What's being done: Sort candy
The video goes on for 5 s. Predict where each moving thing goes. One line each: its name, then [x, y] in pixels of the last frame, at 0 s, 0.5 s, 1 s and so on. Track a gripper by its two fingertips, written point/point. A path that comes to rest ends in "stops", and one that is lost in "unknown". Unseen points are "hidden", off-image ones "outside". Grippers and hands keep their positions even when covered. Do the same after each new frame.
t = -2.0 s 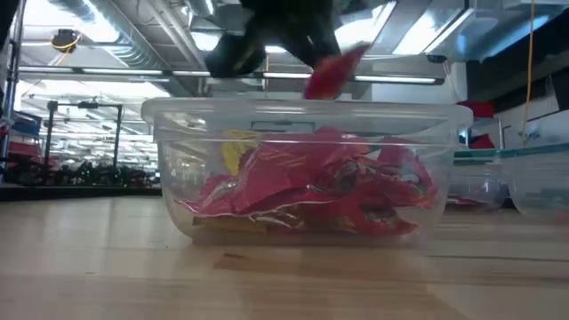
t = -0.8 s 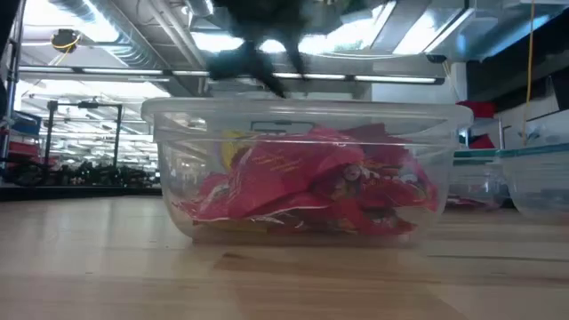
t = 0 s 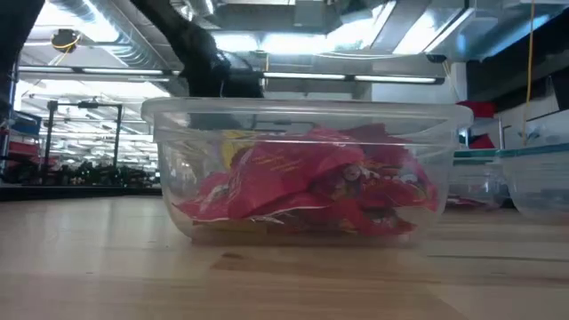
clear plastic tub of candy: [307, 171] [307, 171] [307, 171] [307, 171] [302, 171] [276, 171] stops
red candy packet: [365, 148] [365, 148] [365, 148] [365, 148] [360, 147] [338, 146] stops
red candy packet: hidden hidden hidden [265, 84] [281, 90] [245, 153] stops
left gripper: [206, 147]/[229, 147] [205, 152]/[220, 152] [210, 137]/[222, 137] [254, 91]/[262, 88] [264, 103]/[275, 99] [224, 149]/[244, 148] [267, 94]/[287, 93] [269, 135]/[290, 133] [256, 156]/[277, 156] [256, 162]/[269, 162] [272, 141]/[283, 140]

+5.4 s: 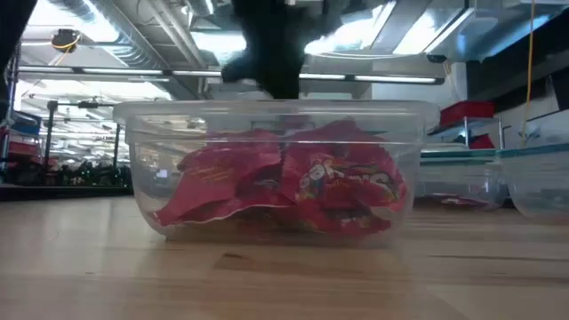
red candy packet: [338, 146] [338, 146] [341, 146] [348, 149] [350, 149] [350, 148] [350, 148] [350, 148] [350, 148] [350, 151] [350, 154]
red candy packet: [244, 154] [244, 154] [244, 154] [236, 154] [230, 155] [230, 155] [230, 155] [230, 155] [230, 155] [229, 162] [229, 166]
red candy packet: [292, 132] [287, 134] [302, 135] [319, 146] [318, 154] [318, 154] [318, 154] [318, 154] [318, 154] [318, 158] [318, 160]
red candy packet: hidden hidden hidden hidden hidden hidden hidden hidden [281, 73] [286, 117] [289, 148]
left gripper: [285, 124]/[295, 123] [285, 127]/[297, 125] [302, 126]/[314, 123] [324, 135]/[338, 132] [299, 113]/[318, 111] [270, 112]/[288, 112] [252, 145]/[268, 145] [244, 150]/[256, 150] [256, 100]/[267, 98] [263, 114]/[275, 111] [261, 143]/[278, 139]

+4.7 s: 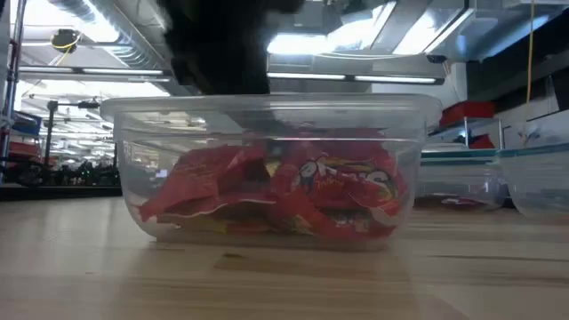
clear tub with blue-rimmed lid: [539, 180] [539, 180] [539, 180] [539, 180] [539, 180] [539, 180] [539, 180] [542, 180] [545, 179] [548, 178] [551, 177]
left gripper: [262, 144]/[275, 140] [260, 142]/[280, 138] [257, 119]/[282, 117] [253, 12]/[269, 20] outside outside outside outside outside outside outside
right gripper: outside outside [470, 32]/[489, 49] [436, 111]/[451, 136] [428, 137]/[439, 155] [424, 148]/[433, 160] [426, 136]/[436, 143] [424, 139]/[438, 164] [423, 143]/[439, 171] [422, 147]/[440, 172] [421, 148]/[438, 170]

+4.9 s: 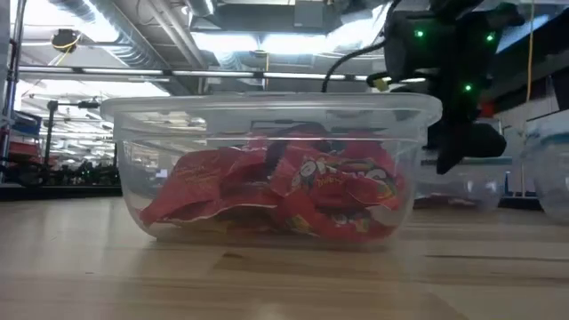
clear lid with teal rim: [449, 149] [442, 141] [429, 127] [397, 84] [365, 54] [334, 49] [317, 51] [310, 62] [302, 76] [307, 82] [309, 84]
right gripper: [421, 149]/[440, 173] [418, 140]/[432, 155] [414, 120]/[422, 127] [403, 50]/[410, 58] [397, 9]/[402, 17] outside outside outside [333, 50]/[341, 64] outside [475, 169]/[481, 181]

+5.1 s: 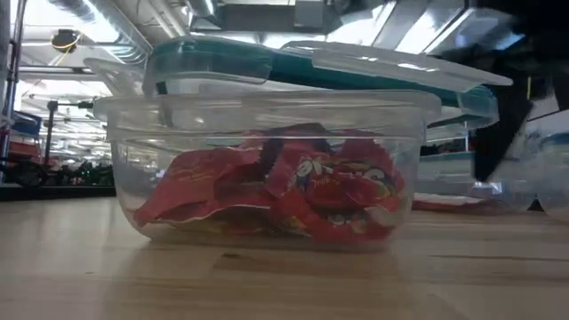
clear plastic tub of candy: [267, 168] [263, 169] [261, 169] [261, 169] [261, 169] [260, 167] [259, 166] [246, 165] [216, 165] [187, 165] [187, 165]
clear lid with teal rim: [309, 84] [298, 88] [272, 75] [273, 100] [270, 100] [266, 95] [262, 91] [247, 88] [214, 90] [182, 91] [181, 92]
red candy packet: [348, 154] [338, 155] [335, 155] [335, 155] [334, 155] [329, 155] [323, 155] [307, 155] [276, 155] [244, 155] [244, 155]
red candy packet: [224, 166] [223, 168] [221, 169] [221, 169] [221, 169] [216, 168] [212, 167] [197, 167] [164, 166] [131, 164] [131, 164]
red candy packet: [316, 160] [316, 161] [315, 161] [315, 161] [315, 161] [315, 162] [316, 162] [307, 163] [283, 165] [260, 166] [260, 166]
red candy packet: [284, 146] [284, 145] [284, 145] [284, 145] [283, 145] [282, 144] [280, 143] [267, 143] [237, 143] [207, 142] [207, 142]
left gripper: outside [110, 114]/[132, 108] [144, 89]/[168, 84] [143, 88]/[171, 85] [119, 78]/[146, 78] outside outside outside outside [176, 69]/[224, 62] [189, 80]/[226, 76]
right gripper: [475, 169]/[481, 181] [455, 128]/[465, 140] [423, 92]/[433, 105] [417, 76]/[426, 87] [413, 38]/[419, 49] [408, 57]/[423, 72] [404, 77]/[428, 95] [399, 86]/[431, 100] [390, 77]/[433, 80] [382, 69]/[436, 60] [347, 132]/[365, 140]

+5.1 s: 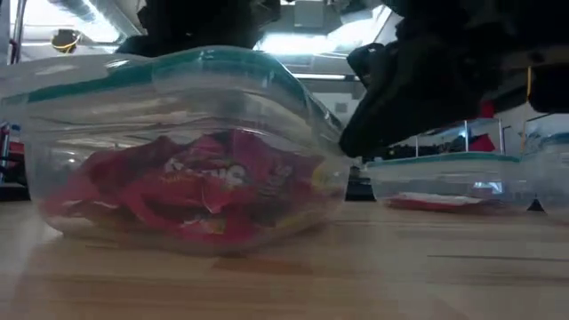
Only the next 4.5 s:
clear plastic tub of candy: [187, 165] [164, 165] [151, 165] [160, 164] [164, 161] [169, 161] [179, 163] [177, 164] [191, 171] [196, 171]
clear lid with teal rim: [180, 92] [160, 96] [147, 98] [156, 96] [158, 75] [164, 76] [175, 83] [174, 89] [191, 118] [194, 119]
red candy packet: [244, 155] [218, 157] [209, 157] [234, 156] [242, 150] [232, 150] [238, 152] [209, 157] [154, 174] [159, 175]
red candy packet: [131, 164] [109, 164] [100, 164] [118, 164] [117, 161] [111, 160] [123, 161] [110, 164] [117, 178] [123, 178]
red candy packet: [260, 166] [240, 168] [229, 169] [236, 166] [246, 164] [253, 166] [258, 166] [240, 170] [179, 180] [183, 181]
red candy packet: [207, 142] [184, 146] [173, 147] [187, 145] [196, 137] [192, 138] [201, 140] [193, 147] [189, 173] [194, 173]
left gripper: [191, 82]/[227, 78] [196, 89]/[233, 86] [197, 92]/[238, 91] [206, 91]/[247, 89] [212, 80]/[253, 78] [211, 82]/[250, 80] [215, 87]/[253, 84] [187, 91]/[219, 90] [191, 115]/[220, 113] [190, 117]/[220, 115]
right gripper: [340, 145]/[350, 156] [311, 145]/[320, 157] [297, 148]/[306, 160] [318, 69]/[327, 78] [343, 124]/[354, 136] [340, 132]/[349, 141] [333, 115]/[342, 123] [342, 160]/[352, 169] [362, 141]/[372, 153] [351, 149]/[360, 160]

